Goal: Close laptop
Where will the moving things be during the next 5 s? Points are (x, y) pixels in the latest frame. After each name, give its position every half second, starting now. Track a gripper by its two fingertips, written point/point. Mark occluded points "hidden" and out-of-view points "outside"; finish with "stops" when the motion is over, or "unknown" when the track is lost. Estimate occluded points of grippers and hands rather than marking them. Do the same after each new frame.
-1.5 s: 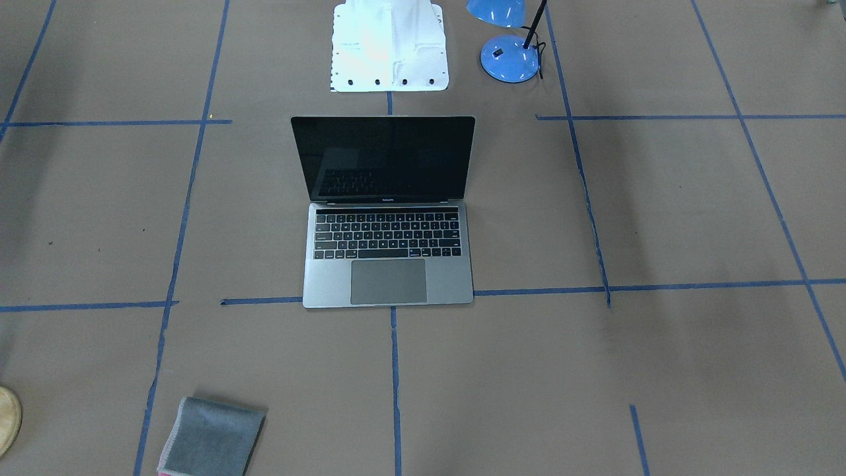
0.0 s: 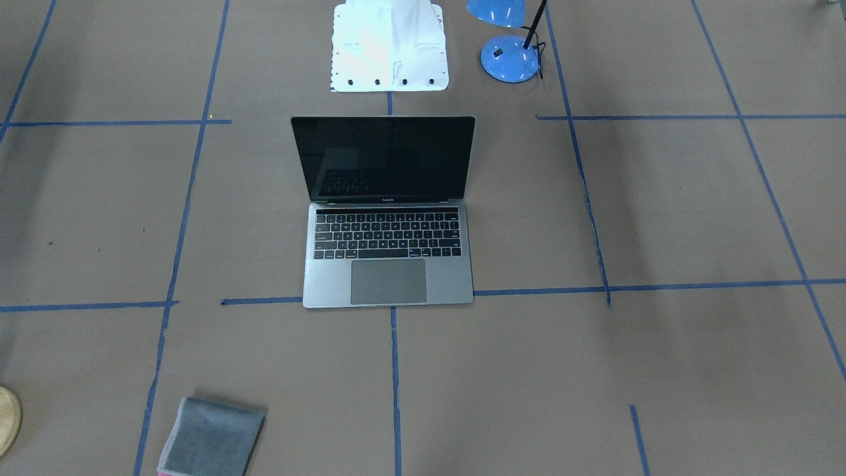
robot's left gripper: outside outside outside/(829, 165) (772, 158)/(726, 158) (698, 161)/(658, 155) (616, 155)/(584, 147) (552, 132)/(551, 132) (520, 118)/(520, 118) (495, 109)/(495, 108) (470, 95)/(469, 95) (461, 92)/(461, 91)
robot's right gripper: outside outside outside outside outside (35, 165)/(8, 176) (92, 144)/(89, 145) (180, 127)/(180, 127) (256, 113)/(256, 113) (296, 111)/(296, 111) (325, 111)/(325, 111)

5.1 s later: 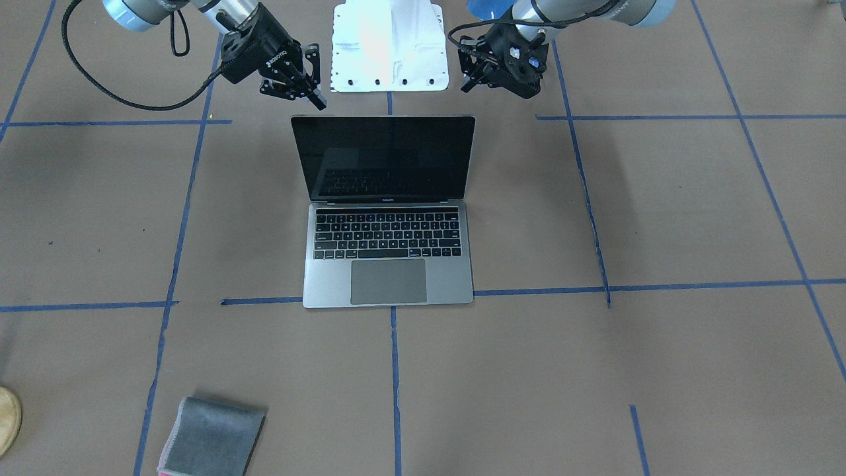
grey laptop: (386, 212) (386, 212) (386, 212) (386, 218) (386, 224) (386, 231) (387, 240) (387, 250) stops
robot's left gripper: (460, 91)/(460, 91) (449, 97)/(449, 97) (452, 109)/(452, 109) (454, 126)/(454, 125) (460, 145)/(460, 145) (460, 154)/(459, 153) (453, 178)/(452, 178) (449, 199)/(449, 198) (445, 208)/(445, 208) (443, 233)/(443, 233) (443, 250)/(443, 250)
robot's right gripper: (327, 111)/(327, 111) (328, 120)/(328, 120) (327, 123)/(327, 123) (336, 133)/(336, 133) (345, 146)/(345, 146) (341, 165)/(341, 165) (341, 178)/(341, 178) (338, 197)/(338, 197) (342, 221)/(342, 221) (340, 235)/(340, 235) (343, 245)/(343, 245)

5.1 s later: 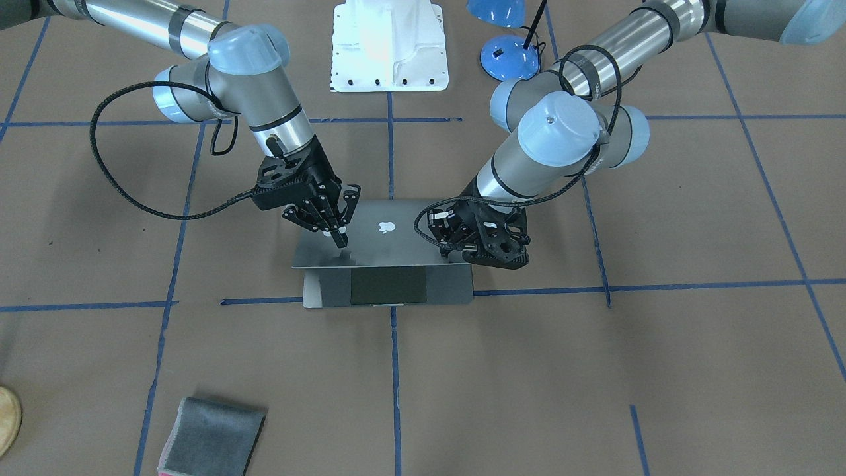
robot's left gripper: (442, 253)/(442, 253) (439, 275)/(439, 275) (438, 287)/(438, 287) (438, 290)/(438, 290) (438, 290)/(437, 290) (437, 289)/(436, 289) (502, 273)/(468, 271) (607, 254)/(558, 254) (750, 204)/(695, 200) outside/(822, 157) outside/(843, 144)
robot's right gripper: (345, 247)/(345, 247) (347, 260)/(347, 260) (345, 265)/(345, 265) (345, 266)/(345, 266) (344, 266)/(344, 266) (338, 263)/(338, 263) (314, 245)/(298, 248) (231, 201)/(169, 207) (99, 181)/(32, 189) outside outside

